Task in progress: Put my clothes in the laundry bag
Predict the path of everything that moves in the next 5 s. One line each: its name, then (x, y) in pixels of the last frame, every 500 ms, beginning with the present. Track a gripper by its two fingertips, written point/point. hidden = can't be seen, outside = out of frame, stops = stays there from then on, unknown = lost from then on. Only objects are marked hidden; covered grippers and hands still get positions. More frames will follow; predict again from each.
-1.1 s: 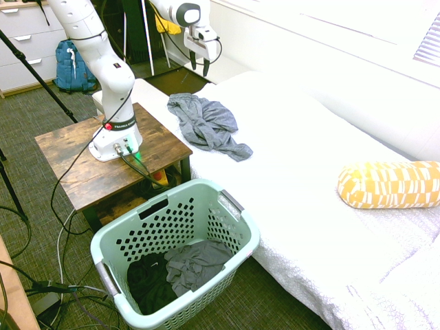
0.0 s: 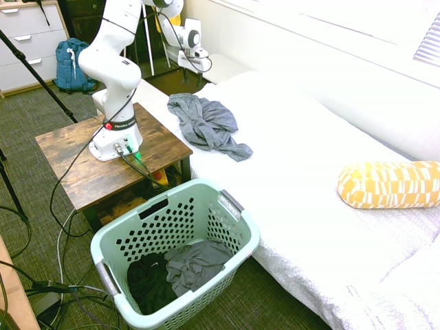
gray garment: (207, 125) (207, 125) (207, 126) (207, 127) (208, 128) (208, 127) (208, 125) (202, 120) (192, 112) (181, 104) (186, 160)
robot gripper: (186, 83)/(198, 87) (189, 99)/(201, 103) (191, 110)/(202, 113) (192, 114)/(200, 117) (194, 118)/(198, 120) (195, 117)/(198, 119) (199, 108)/(202, 109) (198, 80)/(200, 82) (191, 43)/(193, 45) (185, 6)/(187, 9) (182, 88)/(183, 91)

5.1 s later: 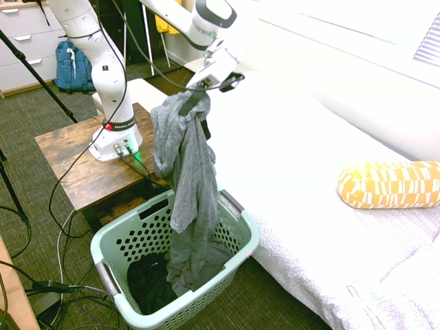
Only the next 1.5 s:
gray garment: (187, 176) (186, 215) (184, 265) (184, 265)
robot gripper: (181, 112)/(182, 115) (192, 139)/(193, 143) (224, 122)/(226, 128) (247, 93)/(250, 98)

